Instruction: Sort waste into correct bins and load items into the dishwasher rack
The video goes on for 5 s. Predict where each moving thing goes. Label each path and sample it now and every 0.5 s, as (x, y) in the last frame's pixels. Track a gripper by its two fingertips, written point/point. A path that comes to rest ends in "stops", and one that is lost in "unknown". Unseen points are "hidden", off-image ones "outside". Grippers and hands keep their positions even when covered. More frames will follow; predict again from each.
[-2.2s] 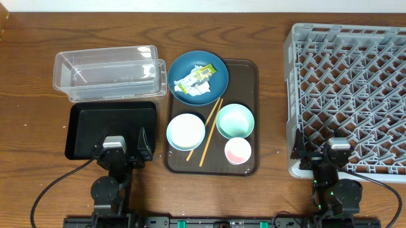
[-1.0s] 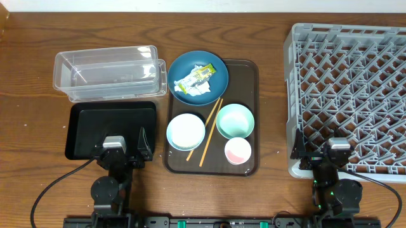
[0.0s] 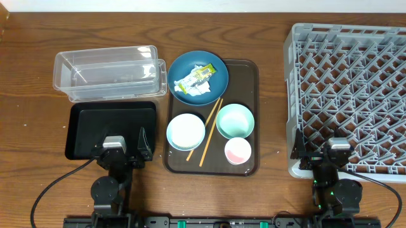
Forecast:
robot's left gripper: (109, 130)/(142, 128) (109, 130)/(142, 128) (109, 130)/(142, 128) (109, 130)/(142, 128) (110, 130)/(142, 128) (112, 124)/(144, 121) (114, 134)/(146, 128) (118, 124)/(149, 117) (153, 83)/(181, 87) (174, 65)/(199, 72) (187, 81)/(206, 87)
robot's right gripper: (300, 131)/(335, 131) (300, 131)/(335, 131) (300, 131)/(335, 131) (299, 131)/(335, 131) (299, 130)/(334, 131) (306, 124)/(344, 124) (304, 119)/(342, 120) (299, 119)/(334, 120) stops

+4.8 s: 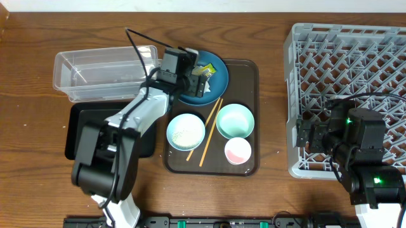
yellow-green snack wrapper: (197, 77) (204, 72) (203, 73) (203, 73) (202, 70) (186, 48) (135, 40) (133, 53) (146, 71) stops
crumpled white napkin: (193, 83) (200, 82) (200, 82) (200, 82) (203, 81) (186, 65) (134, 59) (123, 76) (119, 76) stops
robot's left gripper: (182, 74)/(205, 82) (195, 85)/(200, 87) (188, 66)/(198, 70) (187, 71)/(205, 77) (196, 83)/(197, 83) (182, 64)/(183, 64) (133, 58)/(134, 58) (115, 61)/(131, 59) (134, 79)/(155, 78) (178, 108)/(200, 111) (210, 138)/(230, 145)

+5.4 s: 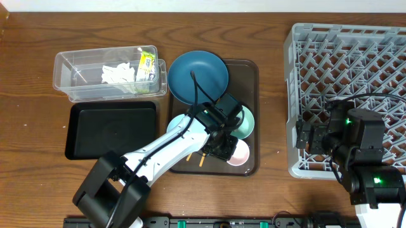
pink cup: (237, 152) (229, 145) (225, 99) (237, 103) (242, 106) (242, 105) (278, 98) (370, 103) hidden (400, 143) (401, 143)
robot's left gripper: (222, 153)/(231, 156) (217, 146)/(217, 146) (215, 97)/(215, 97) (225, 103)/(225, 103) (232, 108)/(233, 108) (223, 110)/(231, 109) (159, 117)/(178, 115) (131, 112)/(151, 108) stops
robot's right gripper: (298, 123)/(333, 124) (300, 122)/(336, 124) (265, 109)/(289, 101) (252, 117)/(259, 96) (250, 117)/(252, 100) (250, 112)/(254, 103) (279, 110)/(292, 109) (380, 105)/(398, 115) outside (405, 128)/outside (379, 94)/(399, 110)

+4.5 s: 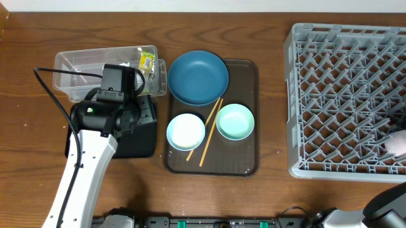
mint green bowl: (235, 122) (235, 122) (235, 122) (236, 121) (239, 119) (247, 108) hidden hidden hidden hidden hidden
robot's right gripper: (405, 128)/outside (379, 94)/(399, 110) (275, 87)/(296, 86) (244, 113)/(259, 110) (251, 121)/(251, 121) (302, 74)/(302, 74) outside outside outside outside outside

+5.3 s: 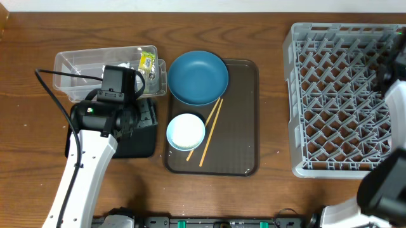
robot's left gripper: (128, 117)/(151, 112) (128, 117)/(151, 112) (128, 117)/(151, 112) (128, 117)/(151, 112) (128, 117)/(151, 112) (128, 117)/(151, 112) (128, 117)/(151, 112) (128, 117)/(151, 112) (128, 117)/(151, 112) (128, 117)/(152, 113) (164, 116)/(187, 117)
robot's right gripper: outside (367, 87)/(391, 92) (377, 71)/(377, 71) (404, 61)/(404, 61) outside outside outside outside (402, 80)/outside (315, 74)/(327, 77) (302, 90)/(321, 92)

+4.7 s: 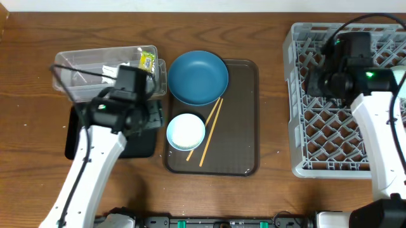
light blue bowl: (186, 132) (186, 132) (186, 132) (183, 132) (164, 124) (141, 118) (130, 114) (128, 108) (125, 107) (123, 108) (121, 108)
white rice: (187, 132) (187, 132) (187, 132) (184, 132) (164, 124) (139, 122) (125, 126) stops
robot's left gripper: (138, 117)/(161, 114) (181, 117)/(202, 120) (198, 130)/(211, 133) (204, 133)/(204, 133) (188, 123)/(189, 123) (142, 109)/(142, 108) (130, 103)/(130, 103) (121, 97)/(121, 96) (120, 97)/(120, 97) (116, 99)/(116, 98) (116, 99)/(116, 99)
robot's right gripper: (305, 84)/(318, 86) (303, 91)/(321, 93) stops

